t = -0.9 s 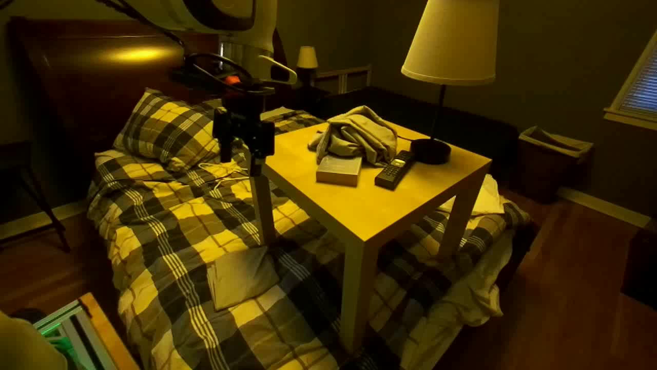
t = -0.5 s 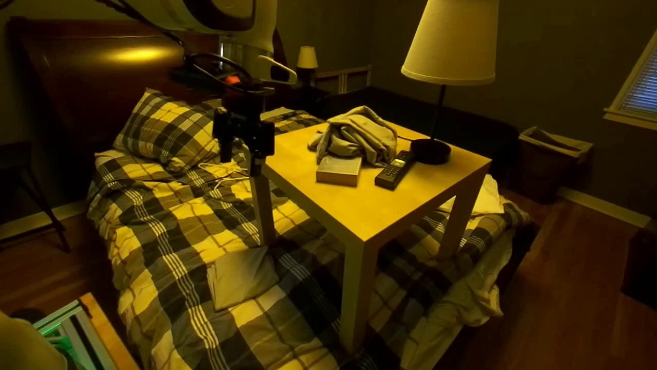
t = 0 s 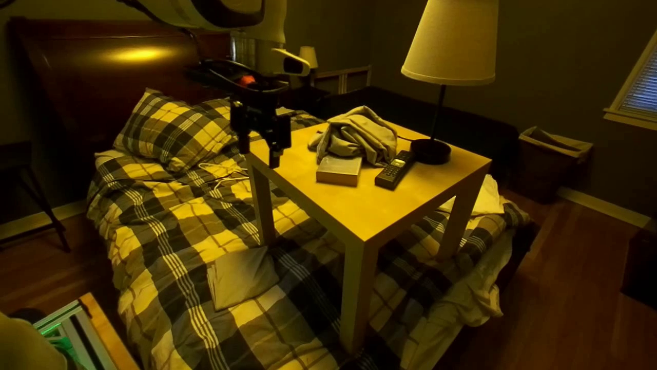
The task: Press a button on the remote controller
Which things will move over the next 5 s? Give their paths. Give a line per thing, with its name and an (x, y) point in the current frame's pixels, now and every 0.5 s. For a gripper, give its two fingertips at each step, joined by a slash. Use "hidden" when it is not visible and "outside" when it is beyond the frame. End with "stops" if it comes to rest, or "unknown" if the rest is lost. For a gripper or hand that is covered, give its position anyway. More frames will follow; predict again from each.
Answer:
gripper: (276, 167)/(248, 155) (360, 155)/(332, 143) (378, 150)/(370, 147) (378, 146)/(378, 146) (386, 151)/(386, 151) (390, 158)/(390, 158) (391, 164)/(391, 164) (392, 168)/(392, 168) stops

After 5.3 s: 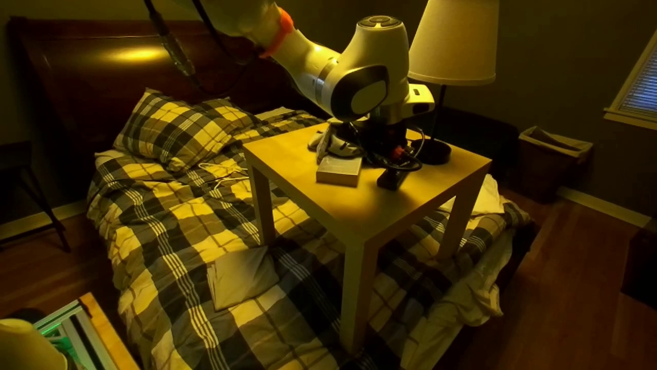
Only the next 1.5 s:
gripper: (393, 171)/(393, 170) (401, 167)/(401, 167) (384, 162)/(382, 160) (380, 150)/(361, 138)

